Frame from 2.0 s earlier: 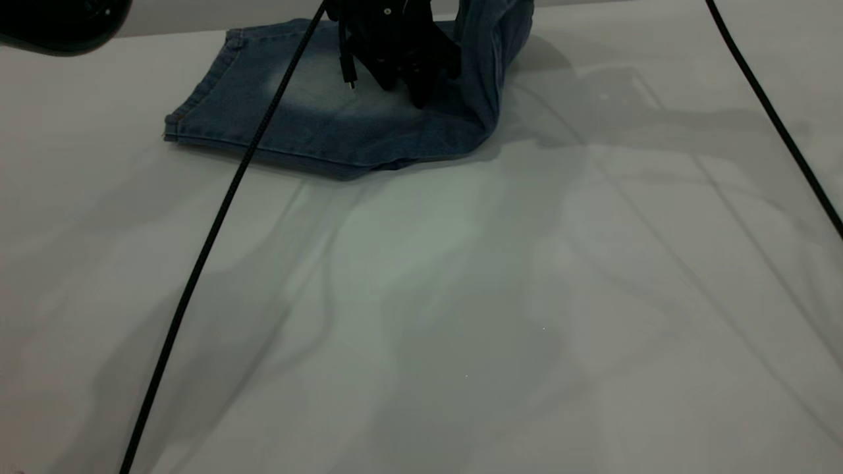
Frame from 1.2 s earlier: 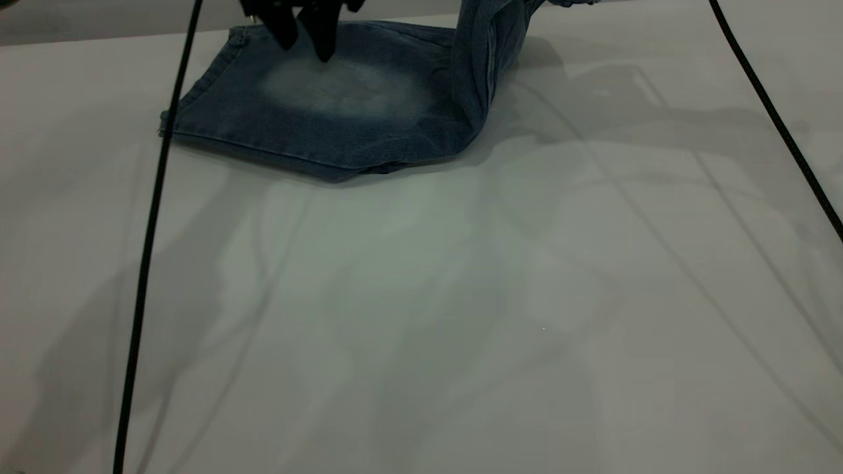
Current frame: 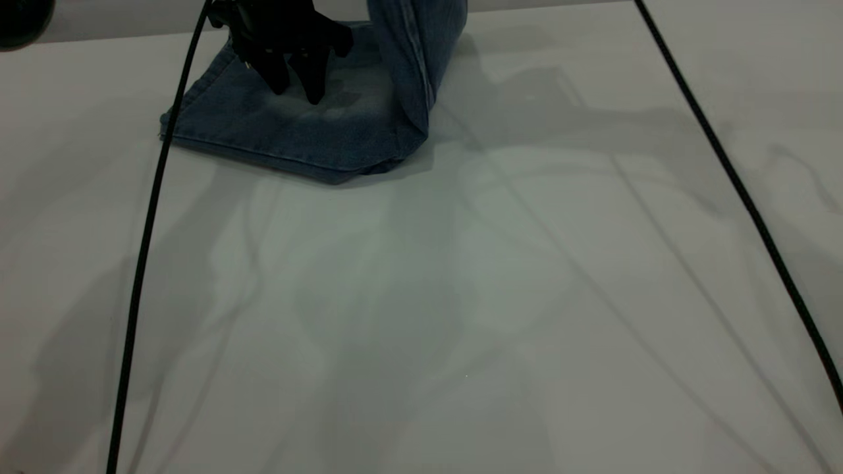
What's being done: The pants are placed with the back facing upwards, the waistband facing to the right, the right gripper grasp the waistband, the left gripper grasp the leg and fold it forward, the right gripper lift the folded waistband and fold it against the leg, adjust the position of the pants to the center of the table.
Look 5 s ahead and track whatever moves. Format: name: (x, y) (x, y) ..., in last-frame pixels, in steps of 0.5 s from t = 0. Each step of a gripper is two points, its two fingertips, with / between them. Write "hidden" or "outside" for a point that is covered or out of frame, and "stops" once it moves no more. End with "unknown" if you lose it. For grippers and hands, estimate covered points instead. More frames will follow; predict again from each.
blue denim pants: (340, 87) (337, 87) (337, 87) (326, 90) (315, 93) (306, 96) stops
robot's left gripper: (296, 110)/(325, 117) (278, 59)/(307, 68) outside outside outside outside outside outside outside outside (320, 16)/(350, 25)
robot's right gripper: outside outside outside outside outside/(303, 0) outside/(299, 13) outside/(377, 7) outside outside outside outside

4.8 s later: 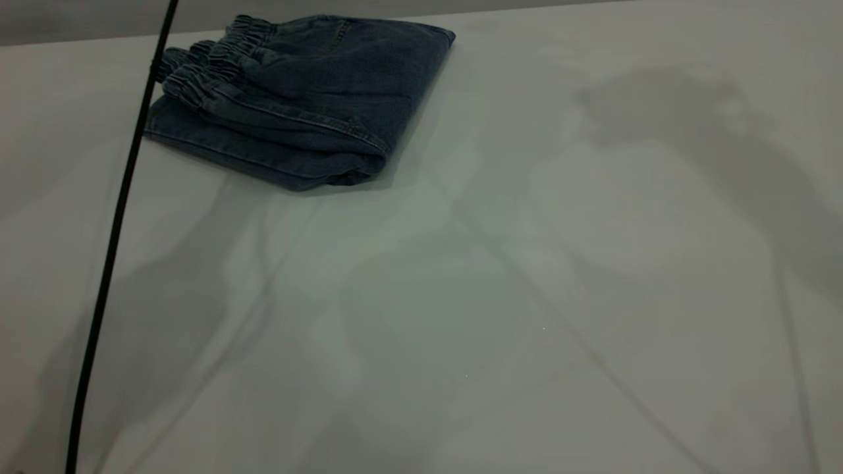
blue denim pants: (302, 100) (302, 100) (303, 100) (304, 101) (334, 113) (378, 130) (423, 149) stops
robot's left gripper: outside (291, 93)/(320, 104) (317, 110)/(346, 115) (351, 119)/(381, 125) (364, 155)/(392, 161) (438, 182)/(470, 185) (492, 148)/(526, 155) (400, 68)/(422, 88) (381, 113)/(395, 129) (379, 134)/(399, 147) (379, 139)/(406, 149)

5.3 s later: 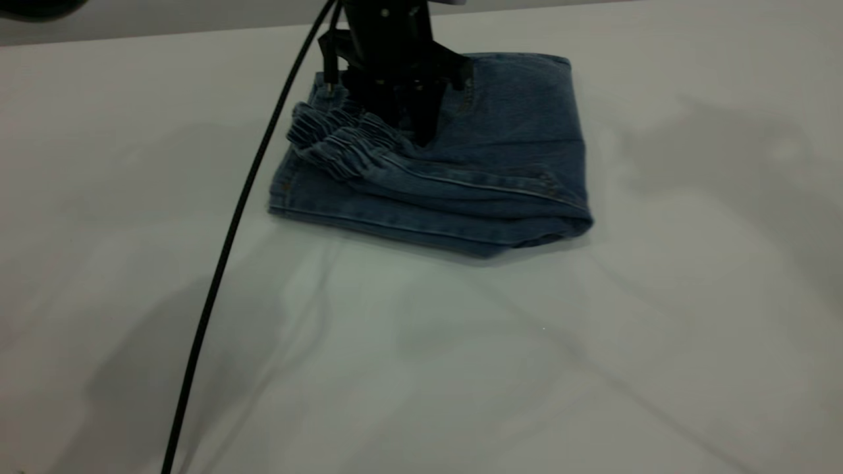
robot's left gripper: (404, 150)/(434, 158) (413, 123)/(446, 129) outside outside outside outside outside outside outside outside outside

